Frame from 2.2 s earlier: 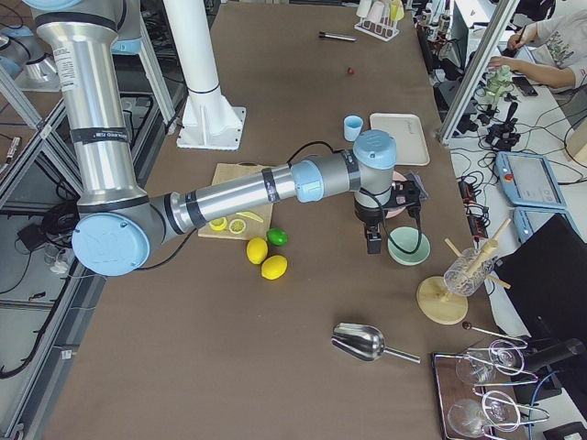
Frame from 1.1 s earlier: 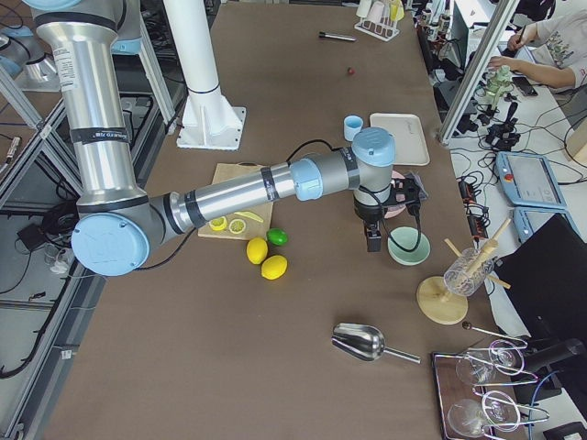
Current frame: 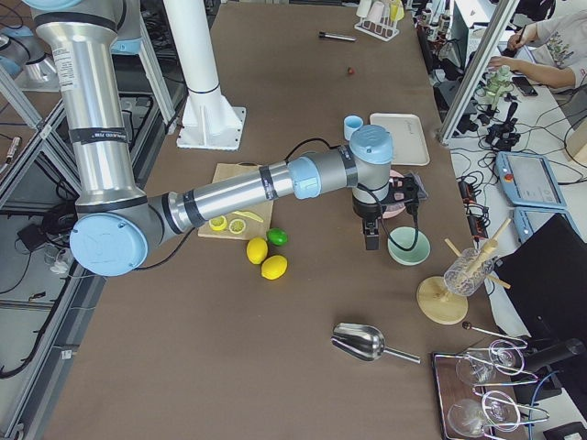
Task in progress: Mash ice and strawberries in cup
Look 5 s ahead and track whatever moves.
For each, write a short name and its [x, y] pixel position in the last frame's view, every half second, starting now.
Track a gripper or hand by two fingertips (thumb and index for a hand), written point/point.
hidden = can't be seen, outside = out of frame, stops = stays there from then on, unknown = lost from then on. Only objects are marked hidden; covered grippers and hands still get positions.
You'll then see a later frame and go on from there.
human hand on the right: [516, 46]/[510, 45] [516, 46]/[510, 45] [516, 46]/[510, 45] [516, 46]/[510, 45] [516, 46]/[510, 45] [514, 45]/[509, 42] [511, 39]/[507, 35] [509, 34]/[506, 28] [514, 36]/[510, 31] [520, 40]/[516, 36] [522, 39]/[518, 36]
robot's right gripper: [367, 220]/[370, 248] [366, 215]/[370, 244] [374, 195]/[382, 220] [380, 172]/[393, 191] [385, 171]/[401, 187] [382, 183]/[397, 196] [376, 187]/[391, 198] [375, 194]/[387, 203] stops

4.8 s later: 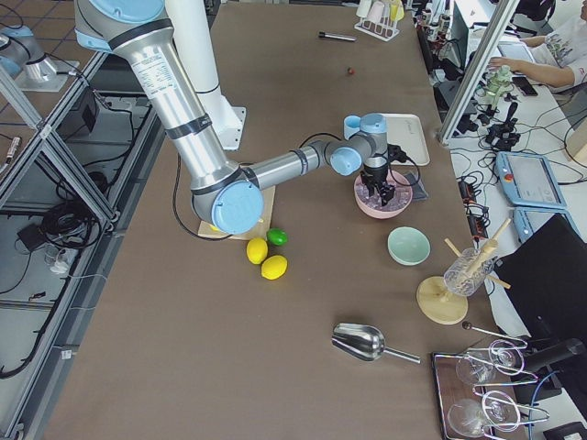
first clear ice cube: [383, 201] [383, 201] [383, 201] [387, 195] [391, 189] [391, 177] [380, 156] [370, 135] [362, 120] [361, 118] hidden
human hand on the right: [524, 42]/[520, 39] [519, 34]/[515, 30] [514, 25]/[510, 20] outside outside outside outside outside outside outside outside
robot's right gripper: [372, 196]/[384, 204] [373, 195]/[385, 203] [375, 196]/[386, 204] [378, 199]/[384, 203] [384, 194]/[389, 197] [393, 170]/[398, 174] [388, 135]/[391, 140] [372, 119]/[375, 124] [358, 115]/[360, 119] stops

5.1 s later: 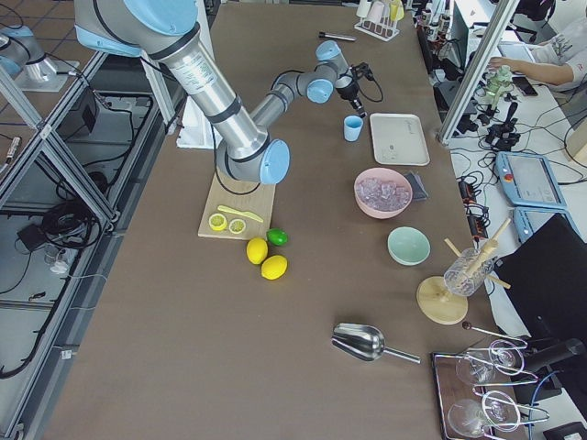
human hand on the left: [495, 60]/[488, 62] [507, 67]/[499, 70] [518, 74]/[510, 77] [529, 81]/[522, 84] [538, 40]/[532, 48] [541, 33]/[534, 39] [543, 30]/[536, 35] stops
human hand on the right: outside outside outside [520, 27]/[515, 22] [531, 43]/[525, 41] [534, 45]/[527, 44] stops
robot's right gripper: [361, 113]/[363, 117] [359, 115]/[362, 119] [355, 107]/[363, 118] [362, 107]/[371, 122] [377, 132]/[386, 148] [381, 160]/[390, 177] [381, 174]/[390, 190] [382, 179]/[390, 195] stops

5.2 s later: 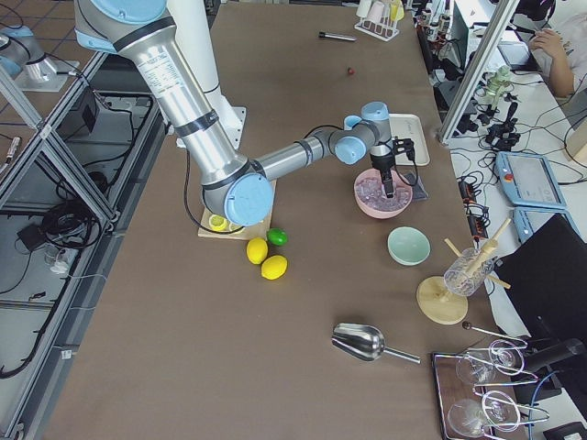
second clear ice cube: [387, 198] [387, 198] [387, 198] [387, 198] [387, 198] [387, 198] [386, 199] [385, 200] [387, 196] [390, 189] [393, 166]
robot's right gripper: [386, 181]/[390, 197] [385, 184]/[389, 199] [386, 189]/[388, 198] [387, 189]/[388, 195] [390, 190]/[390, 190] [388, 186]/[391, 197] [384, 185]/[388, 201] [381, 189]/[385, 203] [385, 194]/[386, 198] [389, 187]/[390, 192] [392, 170]/[393, 174]

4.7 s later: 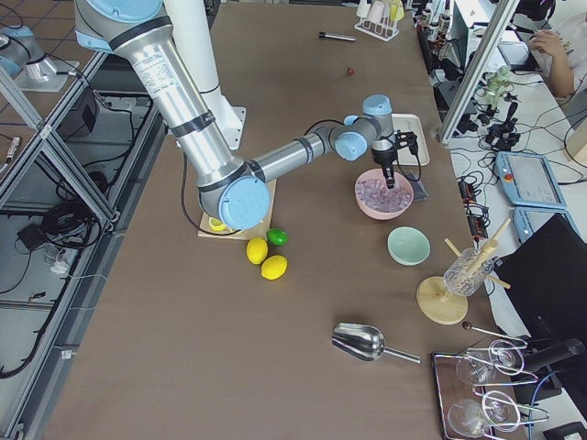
second clear ice cube: [391, 187] [395, 156] [390, 131] [380, 118] [371, 116] [367, 117] [362, 118] hidden hidden hidden hidden
human hand on the left: [541, 31]/[534, 36] [541, 32]/[533, 36] [541, 32]/[533, 37] [541, 33]/[533, 37] [542, 34]/[534, 39] [544, 36]/[535, 41] [545, 39]/[537, 44] [545, 47]/[537, 52] [545, 58]/[537, 63] outside outside
human hand on the right: [537, 46]/[529, 46] [537, 46]/[529, 46] [537, 47]/[529, 46] [537, 47]/[529, 46] [529, 42]/[521, 40] [510, 30]/[502, 27] [491, 18]/[483, 13] [481, 18]/[473, 14] [474, 25]/[466, 21] outside outside
robot's right gripper: [389, 183]/[391, 187] [394, 158]/[396, 163] [389, 123]/[391, 127] [375, 114]/[378, 117] [366, 113]/[369, 116] [362, 112]/[364, 115] [358, 113]/[361, 116] [356, 117]/[359, 120] [351, 110]/[360, 119] [357, 104]/[368, 117] [375, 115]/[385, 130]

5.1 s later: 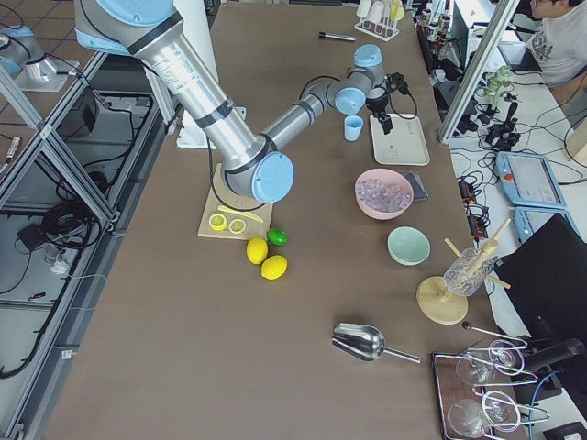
human hand on the left: outside outside outside outside outside [538, 50]/[530, 53] [514, 53]/[505, 55] [501, 55]/[491, 58] [502, 57]/[492, 60] stops
human hand on the right: outside outside [532, 49]/[527, 45] [519, 44]/[514, 40] [496, 36]/[489, 32] [484, 30]/[476, 26] [496, 28]/[489, 26] [504, 27]/[497, 26] [507, 29]/[500, 26] stops
robot's right gripper: [377, 119]/[387, 134] [377, 143]/[387, 159] [374, 163]/[382, 180] [365, 171]/[377, 187] [369, 176]/[382, 191] [371, 179]/[382, 192] [369, 180]/[381, 195] [367, 183]/[378, 198] [368, 190]/[373, 198] [372, 194]/[372, 194] [376, 193]/[376, 194]

